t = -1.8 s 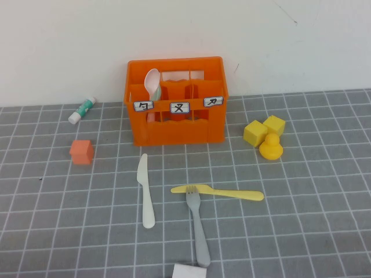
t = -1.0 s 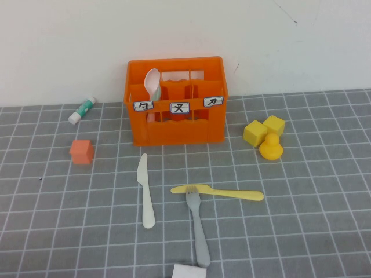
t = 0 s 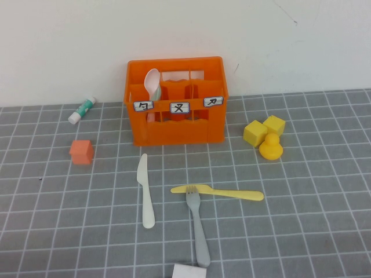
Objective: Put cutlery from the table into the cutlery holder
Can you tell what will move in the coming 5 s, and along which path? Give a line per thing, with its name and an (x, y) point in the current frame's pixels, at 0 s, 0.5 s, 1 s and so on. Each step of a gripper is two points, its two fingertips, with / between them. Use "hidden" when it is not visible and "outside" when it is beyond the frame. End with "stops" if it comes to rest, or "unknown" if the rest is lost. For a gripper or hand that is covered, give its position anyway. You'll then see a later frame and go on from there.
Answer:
white plastic knife: (146, 191) (146, 191) (146, 191) (146, 191) (146, 191) (146, 191) (146, 191) (148, 190) (144, 193) (139, 189) (129, 145)
robot's left gripper: outside outside (4, 259)/(4, 259) (38, 242)/(38, 242) (55, 208)/(55, 208) (133, 184)/(136, 185) (147, 195)/(169, 197) (150, 197)/(169, 197) (153, 203)/(158, 203) (151, 198)/(156, 198) (136, 163)/(142, 163)

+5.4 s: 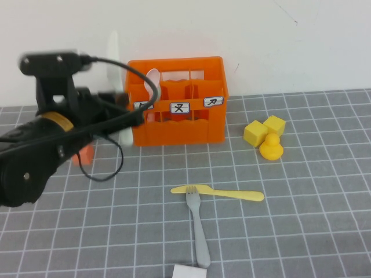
white plastic knife: (119, 88) (141, 61) (173, 35) (200, 58) (215, 104) stops
robot's left gripper: (131, 102)/(137, 102) (155, 68)/(161, 68) (188, 48)/(193, 49) (214, 59)/(218, 59) (204, 69)/(221, 71) (168, 57)/(168, 57) (59, 125)/(59, 125) outside outside outside outside

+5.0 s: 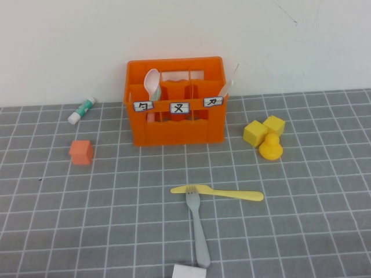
robot's right gripper: outside outside outside outside outside outside outside (365, 264)/(365, 264) (249, 196)/(249, 196) (195, 201)/(207, 196) (189, 218)/(210, 208)

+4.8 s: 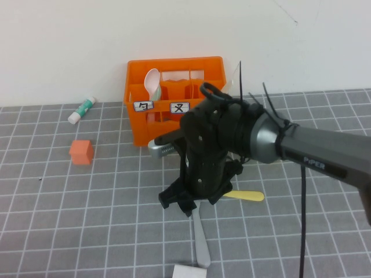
grey plastic fork: (198, 226) (199, 227) (203, 224) (199, 157) (195, 89) (180, 52) (171, 73) (174, 101) (175, 113) stops
robot's right gripper: (188, 212)/(210, 202) (193, 222)/(208, 214) (193, 220)/(198, 215) (180, 185)/(185, 180) (167, 59)/(174, 56) (174, 46)/(180, 44) (169, 60)/(178, 56) (181, 60)/(195, 51) (238, 160)/(240, 149) (244, 206)/(246, 187) (244, 202)/(246, 187)

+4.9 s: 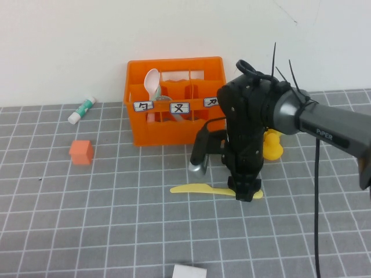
yellow plastic knife: (216, 191) (194, 191) (144, 205) (140, 116) (146, 62) (166, 60) (179, 53) (164, 32) (154, 34) (148, 31) (195, 34)
robot's right gripper: (246, 204)/(248, 185) (218, 208)/(221, 201) (171, 237)/(174, 230) (145, 151)/(149, 139) (159, 94)/(165, 83) (157, 94)/(164, 84) (205, 88)/(215, 85) (163, 62)/(173, 59) (171, 69)/(180, 66) (154, 60)/(163, 54) (198, 67)/(207, 62)

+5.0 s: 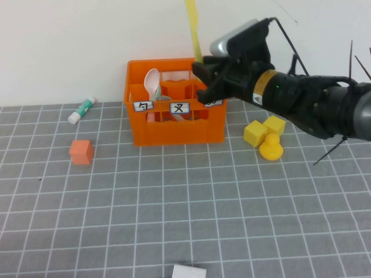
yellow plastic knife: (195, 34) (199, 45) (206, 65) (213, 85) (217, 97) stops
robot's right gripper: (198, 67)/(207, 62) (199, 80)/(207, 76) (199, 80)/(211, 75) (182, 66)/(189, 60) (267, 62)/(267, 61) outside outside outside outside outside outside

